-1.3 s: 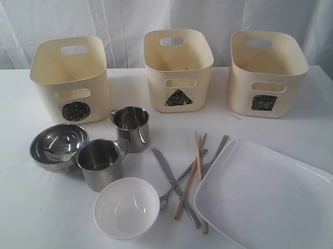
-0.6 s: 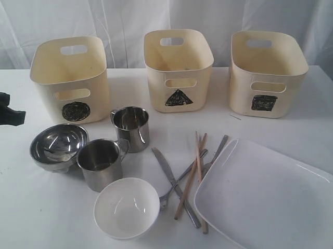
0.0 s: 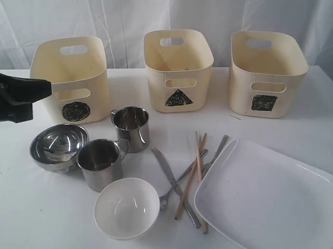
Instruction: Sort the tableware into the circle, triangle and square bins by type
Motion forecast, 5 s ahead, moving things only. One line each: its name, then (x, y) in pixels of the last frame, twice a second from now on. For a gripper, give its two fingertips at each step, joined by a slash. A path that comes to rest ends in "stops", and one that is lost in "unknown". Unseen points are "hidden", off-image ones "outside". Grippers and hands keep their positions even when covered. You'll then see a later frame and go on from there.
steel bowl: (59, 148) (59, 148) (59, 148) (59, 148) (59, 148) (59, 148) (59, 148) (63, 145) (54, 148) (51, 138) (56, 117)
robot's left gripper: (49, 89)/(50, 89) (42, 88)/(44, 88) (38, 71)/(40, 70) outside (7, 118)/(14, 117) (7, 123)/(40, 120) (20, 141)/(51, 137) (32, 153)/(59, 148) (40, 150)/(50, 148) outside/(9, 115) (11, 46)/(21, 46)

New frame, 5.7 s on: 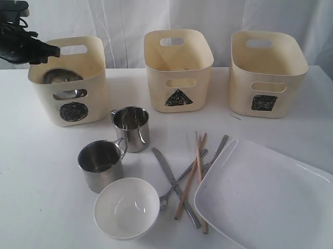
steel bowl: (64, 87) (66, 91) (68, 94) (68, 94) (68, 94) hidden hidden (68, 94) stops
steel mug: (102, 165) (102, 165) (102, 165) (101, 165) (100, 165) (98, 151) (65, 86) (67, 60) (69, 74) hidden hidden
robot's left gripper: (35, 58)/(51, 58) (36, 42)/(52, 41) (48, 108)/(77, 112) (68, 134)/(95, 143) (77, 146)/(101, 154) (90, 141)/(94, 143) (52, 70)/(58, 73) (51, 38)/(57, 40) (58, 51)/(71, 55) (60, 48)/(78, 53) (91, 94)/(120, 96)

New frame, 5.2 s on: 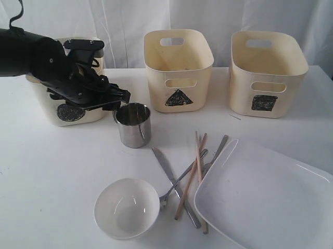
steel mug: (133, 125) (133, 125) (133, 124) (127, 106) (104, 48) (61, 45) (74, 63) (76, 70) stops
robot's left gripper: (95, 104)/(123, 104) (108, 112)/(134, 110) (115, 121)/(135, 118) (118, 107)/(125, 107) (75, 27)/(82, 28) (49, 36)/(55, 36) (53, 35)/(69, 36) (36, 36)/(57, 36) (75, 147)/(106, 148) (80, 184)/(115, 189) (89, 195)/(122, 200)

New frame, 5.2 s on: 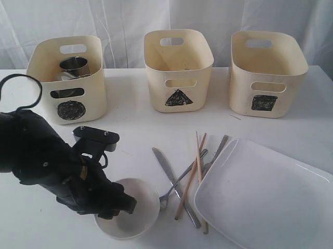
white bowl: (127, 209) (130, 209) (113, 166) (78, 89) (63, 46) (74, 54) (76, 58) (71, 57) stops
robot's left gripper: (90, 202)/(123, 208) (106, 208)/(115, 209) (92, 156)/(99, 157) (44, 63)/(50, 63) (44, 42)/(50, 42) (55, 53)/(60, 53) (50, 41)/(67, 40) (83, 90)/(105, 94) (28, 140)/(50, 146) (2, 171)/(23, 180) outside/(7, 184)

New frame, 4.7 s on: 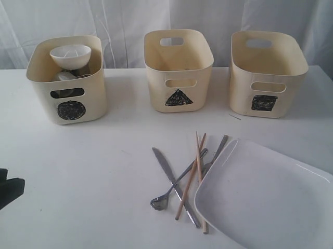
robot's left gripper: (1, 176)/(22, 185) outside/(1, 208) outside outside outside outside outside stops
robot's right gripper: outside outside outside outside outside outside outside outside outside outside (279, 124)/(308, 129)

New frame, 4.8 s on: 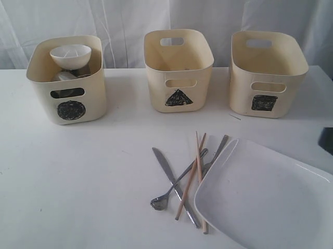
wooden chopstick: (201, 182) (201, 182) (201, 182) (201, 182) (201, 182) (202, 182) (213, 181) (206, 161) (192, 118) (178, 62) (188, 48)
wooden chopstick: (191, 176) (191, 176) (191, 176) (191, 176) (189, 176) (186, 173) (205, 179) stops
steel spoon: (178, 181) (178, 181) (178, 181) (178, 181) (178, 181) (184, 184) (213, 197) (217, 199) stops
steel fork: (214, 159) (214, 159) (214, 159) (214, 159) (214, 159) (215, 158) (223, 155) stops
white square plate: (271, 199) (271, 199) (271, 199) (271, 199) (271, 199) (272, 199) (282, 197) (285, 197) stops
robot's right gripper: (324, 140)/outside (228, 99)/(252, 100) (189, 134)/(210, 127) (184, 135)/(203, 128) (184, 146)/(203, 140) (185, 148)/(200, 143) (190, 146)/(193, 145) (182, 138)/(184, 137) (165, 74)/(167, 73) outside outside

